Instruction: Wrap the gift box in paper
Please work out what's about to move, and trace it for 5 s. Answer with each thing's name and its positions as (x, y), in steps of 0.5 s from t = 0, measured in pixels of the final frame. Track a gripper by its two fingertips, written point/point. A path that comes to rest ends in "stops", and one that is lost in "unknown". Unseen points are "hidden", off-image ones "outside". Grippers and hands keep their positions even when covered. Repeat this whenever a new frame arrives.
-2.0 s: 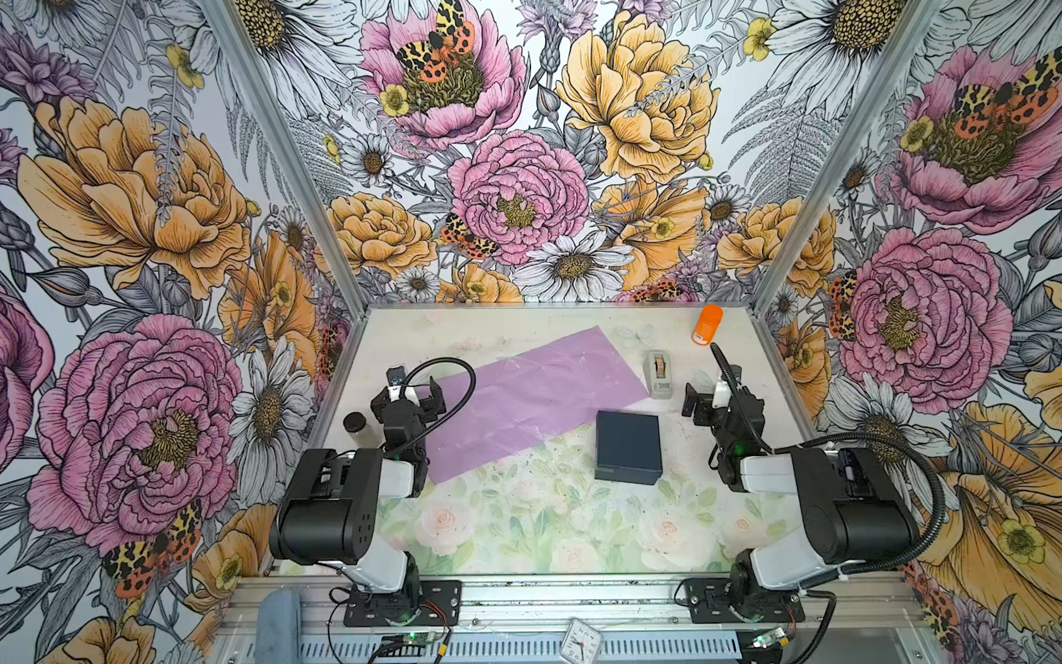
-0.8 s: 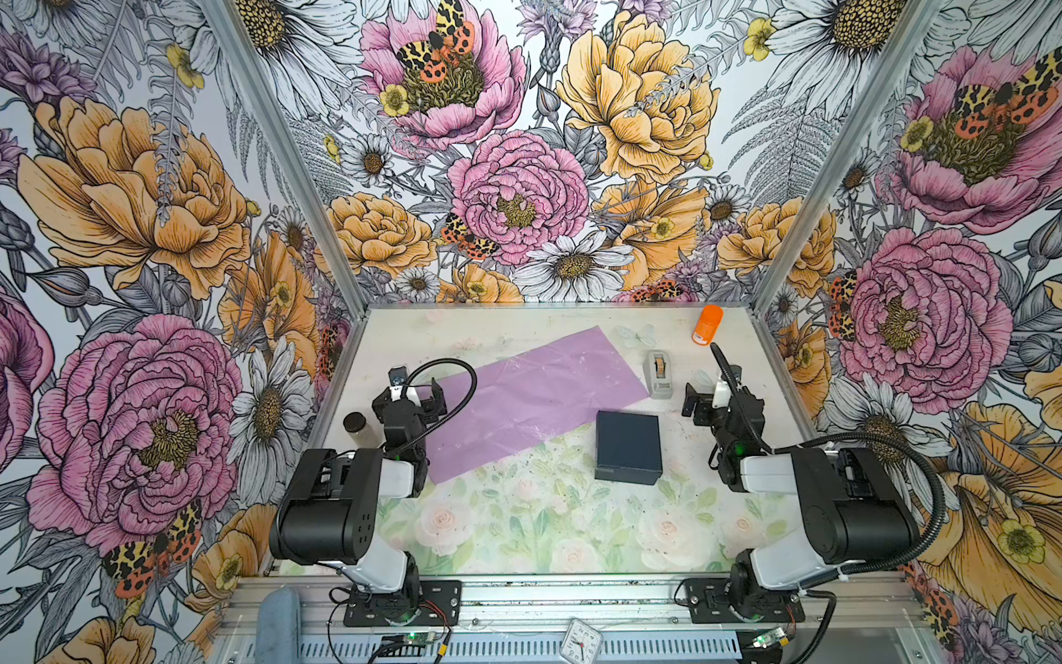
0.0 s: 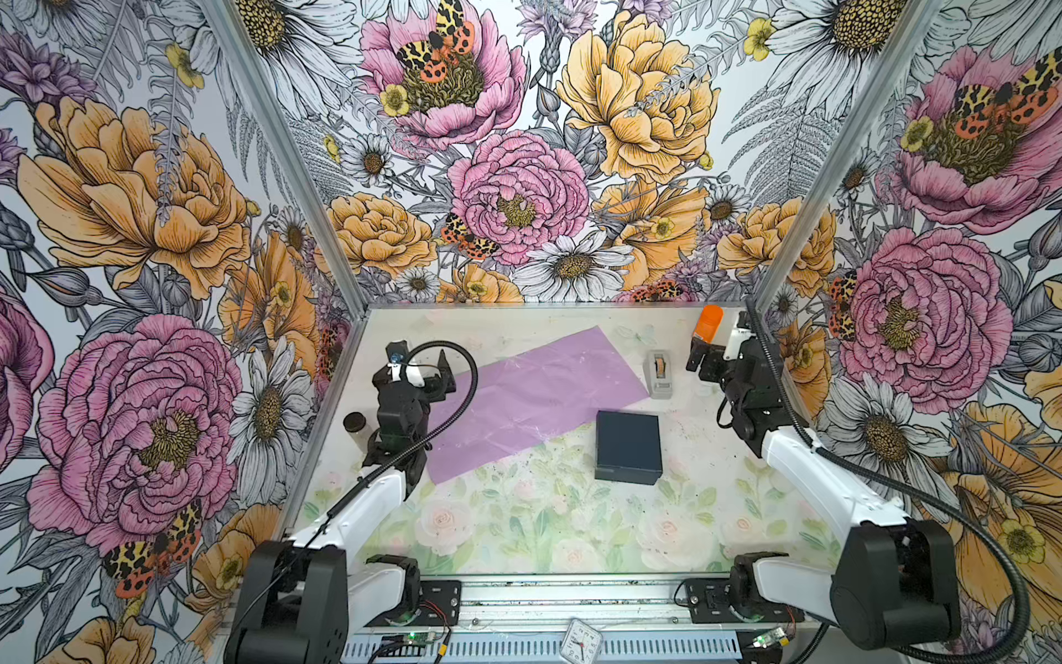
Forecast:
dark blue gift box: (629, 447) (629, 447) (631, 447) (670, 448) (702, 452) stops
robot's left gripper: (397, 360)/(441, 353) (421, 385)/(461, 371) (431, 406)/(468, 390) (431, 409)/(467, 392) (424, 404)/(459, 385) (426, 407)/(459, 387) (415, 406)/(448, 384) (413, 409)/(445, 387) (401, 403)/(434, 380) stops
robot's right gripper: (694, 341)/(737, 348) (570, 389)/(611, 385) (526, 436)/(564, 432) (582, 436)/(620, 442) (594, 380)/(632, 383) (597, 355)/(631, 355) (595, 360)/(627, 359) (605, 396)/(637, 399) (604, 385)/(635, 390) (603, 393)/(633, 397) (606, 405)/(635, 409)

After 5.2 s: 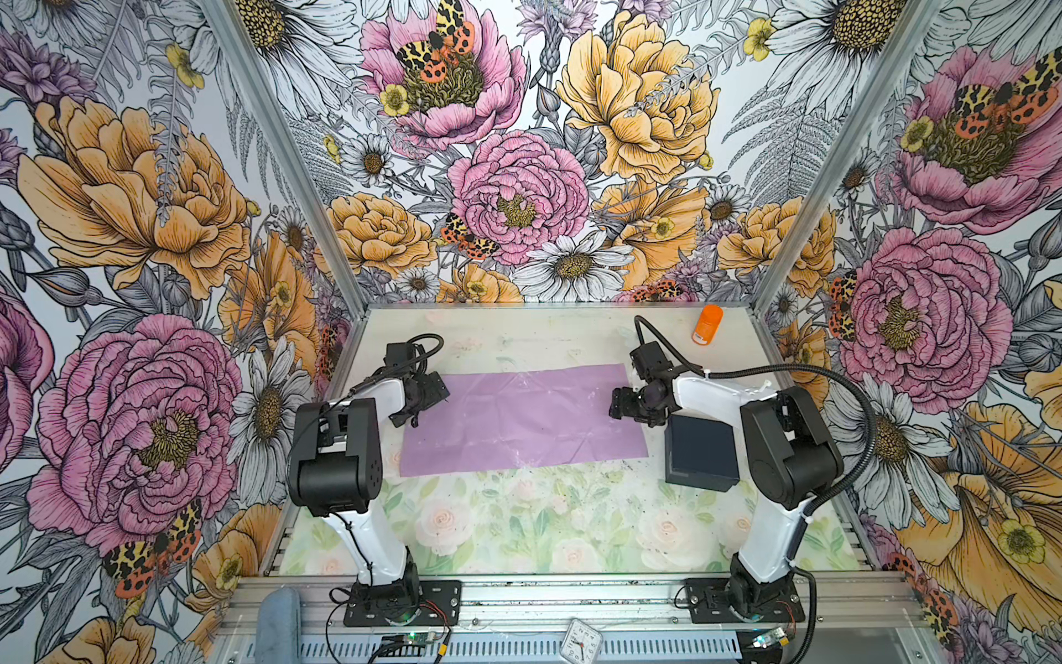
robot's left gripper: (409, 412)/(441, 392) (412, 423)/(445, 402) (464, 386)/(498, 371) (616, 409)/(645, 404) (662, 436)/(687, 433) (673, 437)/(689, 435) (671, 432)/(687, 430) (668, 433)/(690, 432) (668, 435)/(687, 433) (664, 434)/(683, 432) (653, 432)/(679, 430)
robot's right gripper: (611, 413)/(639, 418) (616, 431)/(647, 437) (676, 389)/(705, 404) (721, 421)/(744, 446) (714, 438)/(735, 462) (717, 439)/(731, 456) (715, 437)/(727, 450) (708, 438)/(727, 458) (712, 436)/(725, 449) (707, 438)/(719, 451) (692, 439)/(714, 461)

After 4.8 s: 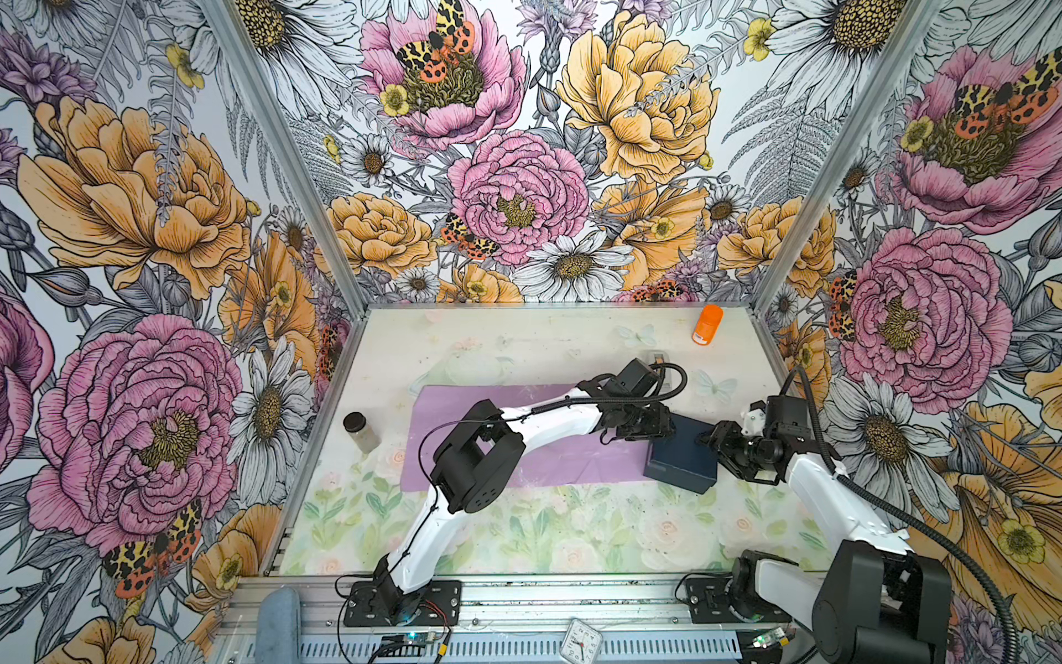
dark blue gift box: (682, 453) (680, 456) (679, 455) (669, 455) (652, 450) (623, 439) (586, 432) (554, 432) (539, 432) (559, 433) (555, 434)
robot's left gripper: (655, 434)/(677, 433) (650, 434)/(676, 433) (652, 442)/(670, 440) (644, 440)/(661, 438) (625, 440)/(642, 438) (596, 429)/(613, 425) (548, 426)/(564, 421) (496, 433)/(514, 424) (501, 430)/(518, 421) (521, 432)/(540, 423) (484, 447)/(496, 438)
robot's right gripper: (697, 438)/(713, 455) (690, 445)/(713, 468) (690, 445)/(706, 461) (687, 445)/(699, 457) (668, 442)/(681, 452) (639, 423)/(652, 431) (590, 415)/(604, 421) (545, 414)/(564, 419) (548, 423)/(565, 428) (576, 426)/(599, 435) (571, 435)/(590, 443)

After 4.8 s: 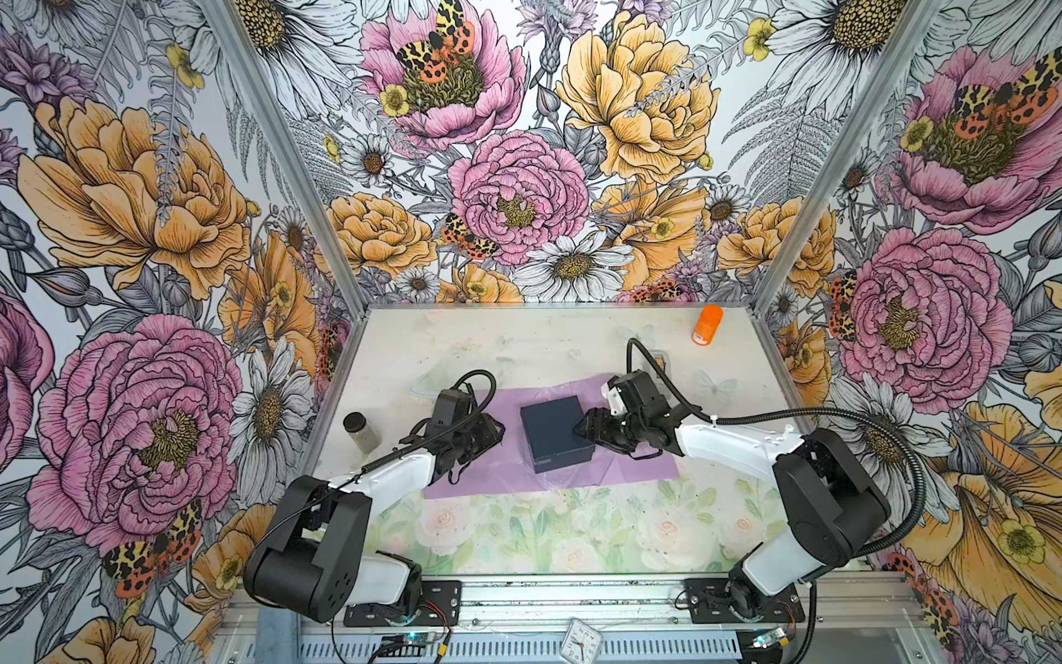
robot's left gripper: (491, 437)/(504, 428) (482, 453)/(493, 444) (478, 448)/(492, 437) (477, 461)/(489, 451) (476, 463)/(488, 453) (474, 463)/(485, 454) (470, 463)/(481, 453) (465, 461)/(479, 450) (464, 464)/(477, 453) (463, 464)/(476, 453) (490, 415)/(505, 408)
robot's right gripper: (574, 432)/(594, 440) (565, 435)/(581, 445) (567, 434)/(587, 443) (534, 494)/(551, 491) (521, 483)/(537, 479) (515, 470)/(529, 467) (506, 457)/(524, 453) (564, 408)/(587, 413) (554, 419)/(574, 424) (550, 421)/(568, 426) (628, 419)/(651, 433)

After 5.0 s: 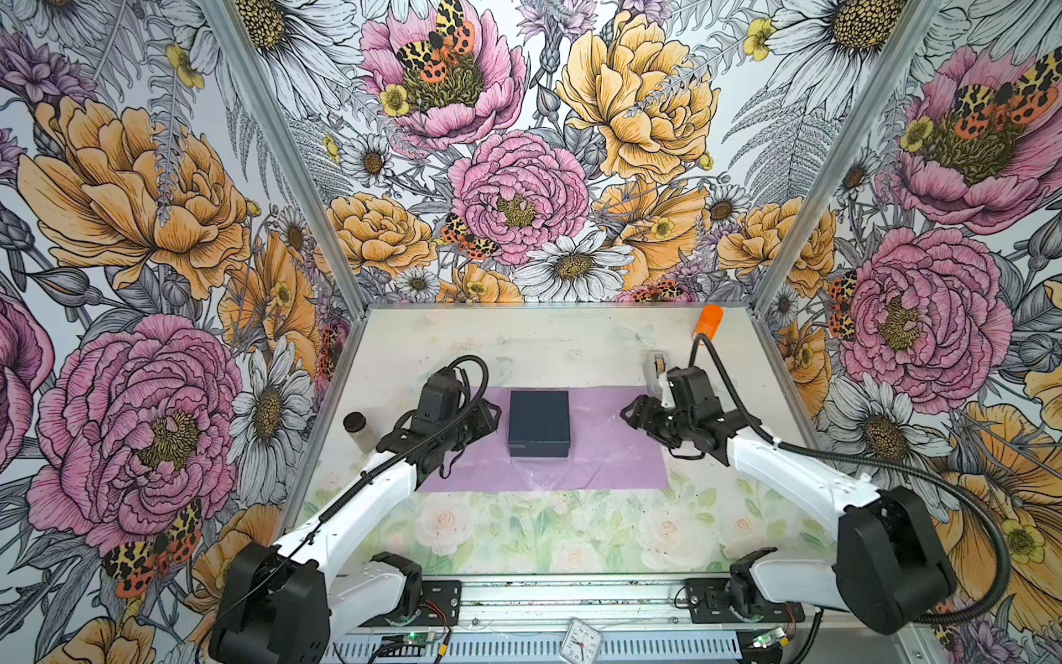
purple wrapping paper: (543, 438) (541, 438) (541, 438) (541, 438) (538, 438) (538, 438) (535, 437) (533, 435) (510, 435) (502, 435) (501, 435)
robot's left gripper: (485, 419)/(499, 411) (534, 417)/(548, 413) (536, 415)/(550, 411) (537, 413)/(550, 410) (537, 413)/(551, 409) (537, 413)/(550, 409) (537, 413)/(550, 409) (535, 412)/(550, 408) (537, 391)/(557, 384) (542, 386)/(555, 379) (537, 387)/(537, 387)
robot's right gripper: (620, 414)/(643, 427) (651, 472)/(678, 491) (635, 460)/(656, 478) (641, 457)/(666, 477) (635, 460)/(657, 480) (632, 435)/(651, 451) (632, 432)/(645, 440) (630, 437)/(631, 438) (584, 423)/(584, 423) (553, 431)/(553, 430) (543, 430)/(552, 425)

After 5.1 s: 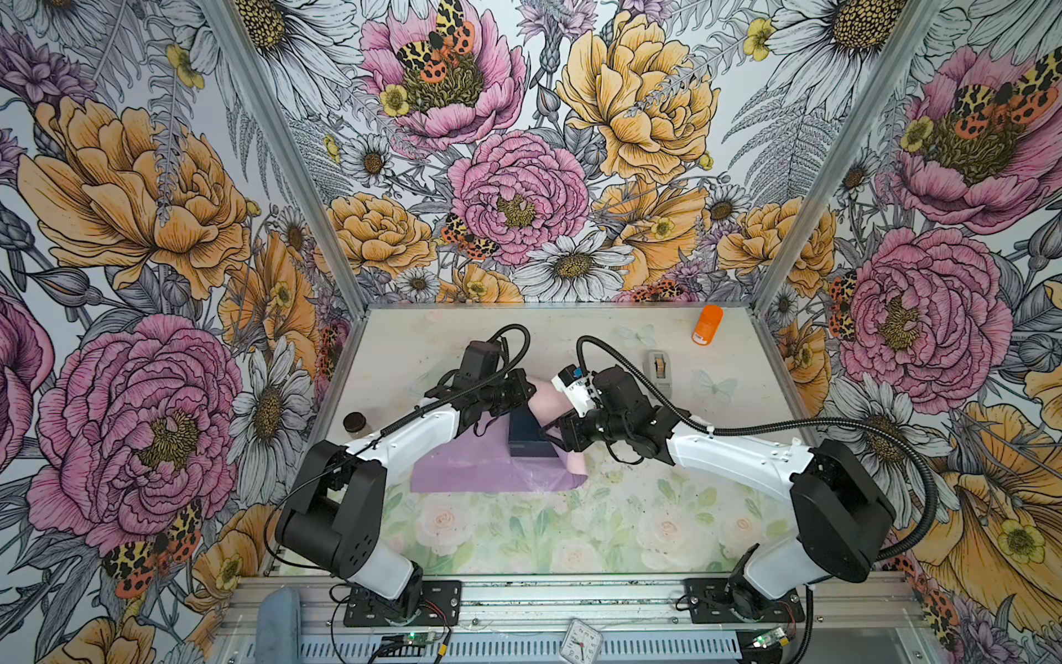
purple wrapping paper: (501, 435) (501, 437) (502, 437) (506, 437) (517, 437) (531, 437) stops
robot's left gripper: (534, 389)/(534, 389) (520, 399)/(520, 399) (504, 408)/(519, 401) (507, 417)/(517, 412) (530, 415)/(536, 412) (533, 419)/(545, 412) (445, 459)/(460, 443) (441, 485)/(454, 466) (456, 470)/(465, 456) (457, 450)/(467, 435) (459, 447)/(460, 447)
robot's right gripper: (541, 431)/(555, 423) (564, 406)/(585, 403) (553, 426)/(575, 423) (551, 426)/(573, 425) (570, 417)/(592, 419) (579, 423)/(601, 425) stops

